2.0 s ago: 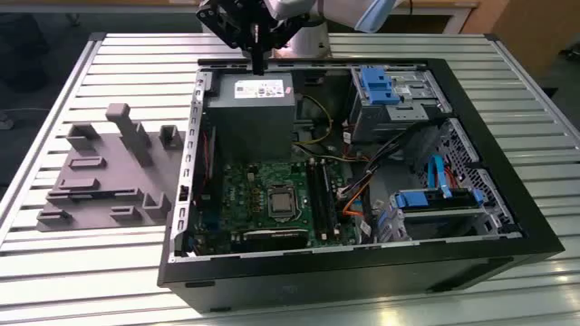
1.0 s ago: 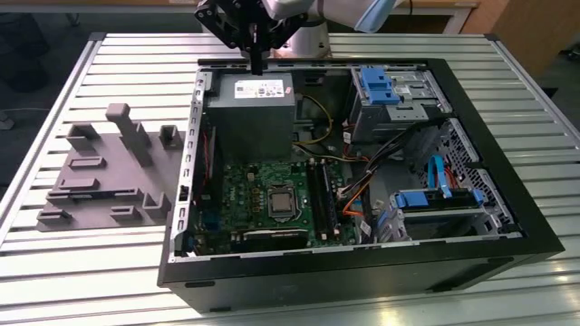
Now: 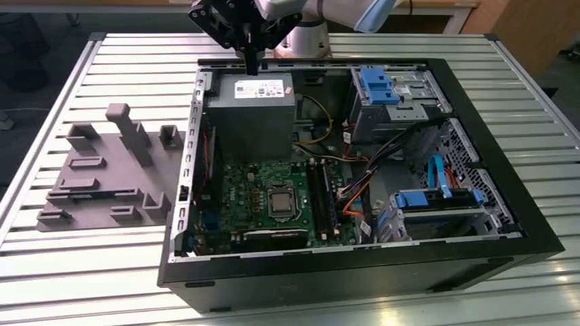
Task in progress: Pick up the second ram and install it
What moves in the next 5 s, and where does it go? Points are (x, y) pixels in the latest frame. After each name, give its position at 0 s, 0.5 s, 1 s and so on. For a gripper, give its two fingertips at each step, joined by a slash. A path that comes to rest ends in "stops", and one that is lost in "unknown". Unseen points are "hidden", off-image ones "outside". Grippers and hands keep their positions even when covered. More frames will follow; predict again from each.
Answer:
gripper: (251, 77)/(251, 77) (249, 77)/(249, 77) (248, 78)/(247, 78) (247, 78)/(246, 78) (246, 78)/(245, 78) (244, 78)/(244, 78) (243, 78)/(243, 78) (242, 78)/(242, 78) stops

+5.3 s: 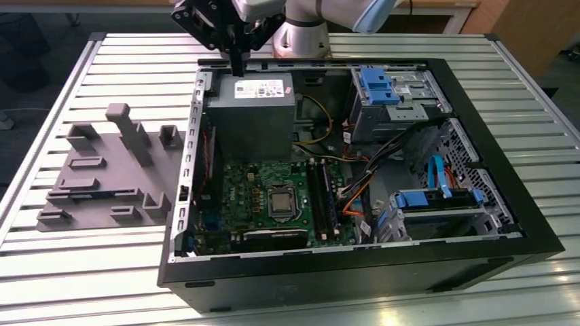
gripper: (238, 79)/(237, 79) (237, 79)/(236, 79) (236, 79)/(235, 79) (234, 79)/(234, 79) (233, 79)/(233, 79) (231, 80)/(231, 80) (230, 80)/(229, 80) (228, 80)/(228, 80) stops

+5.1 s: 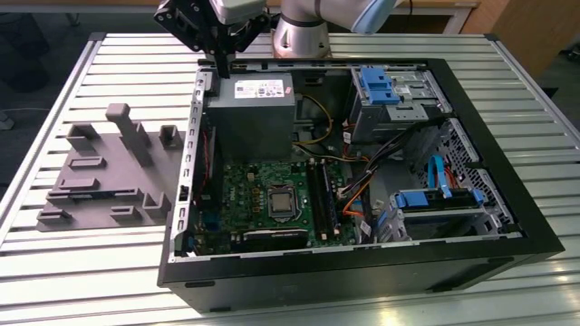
gripper: (224, 80)/(223, 80) (222, 81)/(222, 81) (220, 81)/(219, 81) (217, 81)/(217, 81) (215, 81)/(214, 81) (212, 82)/(212, 82) (210, 82)/(210, 82) (208, 82)/(208, 82) (205, 82)/(205, 82) (201, 83)/(200, 83) (196, 83)/(196, 83)

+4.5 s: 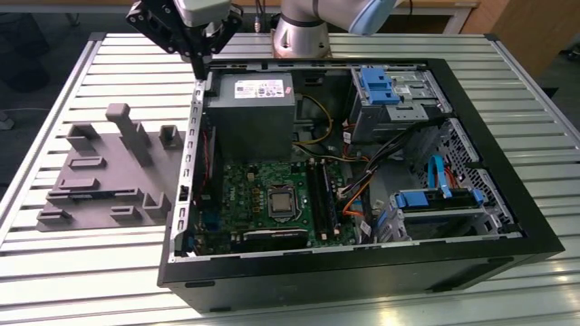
gripper: (201, 83)/(200, 83) (196, 83)/(196, 83) (191, 85)/(191, 85) (186, 86)/(186, 86) (185, 86)/(185, 86) (184, 86)/(184, 86) (183, 86)/(183, 86) (182, 86)/(181, 86) stops

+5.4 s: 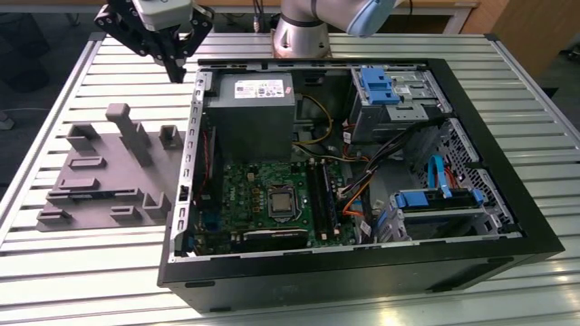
gripper: (178, 86)/(177, 86) (177, 86)/(176, 86) (175, 86)/(174, 86) (174, 86)/(174, 86) (173, 86)/(173, 86) (172, 86)/(172, 86) (171, 86)/(170, 86) (169, 86)/(169, 86) stops

